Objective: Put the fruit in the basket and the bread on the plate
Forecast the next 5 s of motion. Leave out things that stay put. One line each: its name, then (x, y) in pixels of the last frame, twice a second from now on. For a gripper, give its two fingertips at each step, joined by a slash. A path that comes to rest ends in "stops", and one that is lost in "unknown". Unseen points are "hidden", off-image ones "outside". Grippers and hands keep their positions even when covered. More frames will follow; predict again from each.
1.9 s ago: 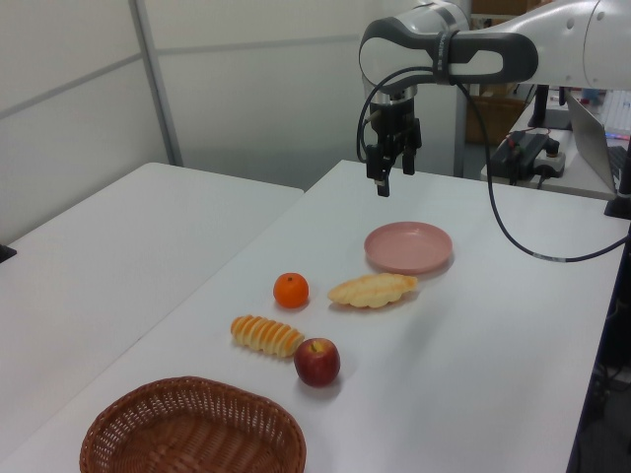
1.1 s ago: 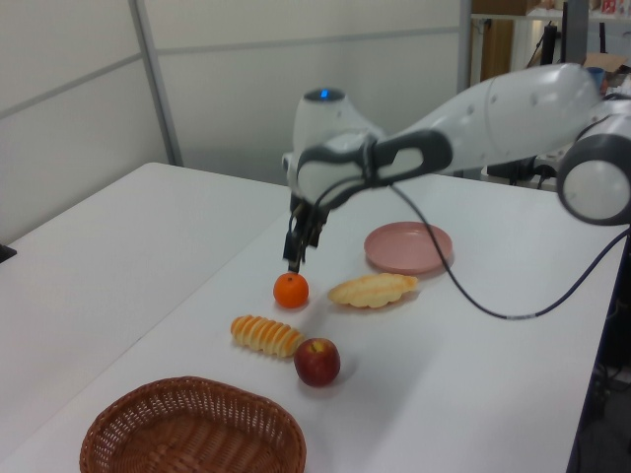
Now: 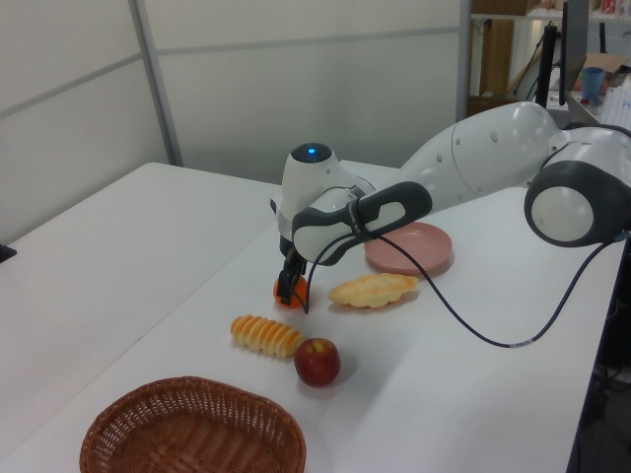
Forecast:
orange: (291, 291) (292, 288) (251, 283) (206, 381) (232, 453) (223, 452) stops
striped bread roll: (267, 336) (267, 336) (267, 336) (267, 336) hidden (267, 336) (267, 336) (267, 336) (271, 322) (295, 280) (386, 247)
gripper: (301, 274)/(287, 302) (303, 275)/(291, 299) (266, 271)/(249, 294) (219, 363)/(202, 399) (241, 422)/(230, 471) (248, 359)/(233, 408) (274, 294)/(253, 330) (275, 316)/(260, 348) (275, 320)/(269, 333) (293, 256)/(289, 261) (397, 230)/(393, 234)

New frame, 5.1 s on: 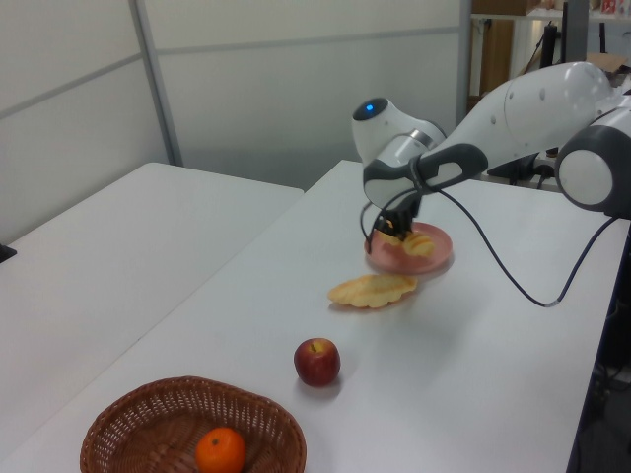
red apple: (317, 362) (317, 362) (317, 362) (317, 362) (315, 361) (304, 355) (290, 347) (235, 342) (181, 429) stops
gripper: (410, 235)/(406, 239) (414, 229)/(398, 243) (357, 239)/(330, 263) (337, 311)/(318, 347) (333, 344)/(322, 387) (323, 340)/(314, 383) (309, 336)/(297, 374) (251, 337)/(236, 378) (200, 413)/(184, 460) (196, 412)/(179, 461) (216, 347)/(190, 390)

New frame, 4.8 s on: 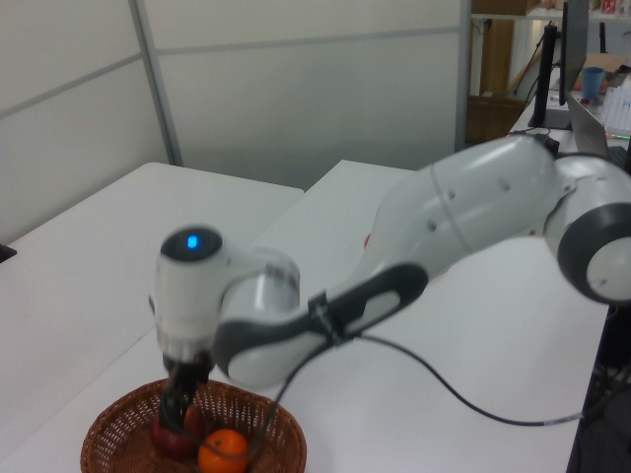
pale croissant: hidden (373, 291) (373, 291) (373, 290) (376, 287) (377, 283) (378, 246) (396, 224) (406, 225) (409, 235) (409, 237)
gripper: (200, 381)/(176, 426) (300, 284)/(280, 322) (382, 246)/(369, 279) (383, 268)/(374, 301) (385, 278)/(381, 296) (383, 285)/(382, 288) (385, 245)/(383, 248) (401, 225)/(399, 227) (412, 225)/(410, 227) (419, 221)/(413, 237) (416, 210)/(404, 242)

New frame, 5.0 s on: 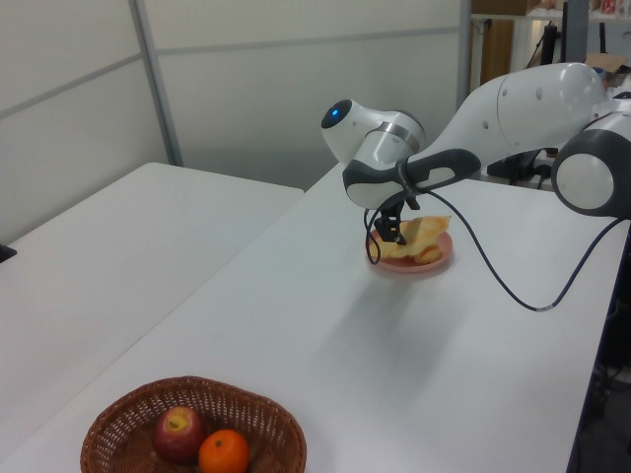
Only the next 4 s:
gripper: (416, 210)/(404, 242) (379, 223)/(362, 252) (369, 221)/(348, 247) (369, 206)/(347, 231) (368, 210)/(346, 233) (370, 210)/(348, 233) (373, 210)/(351, 233) (372, 211)/(351, 234) (379, 208)/(357, 233)

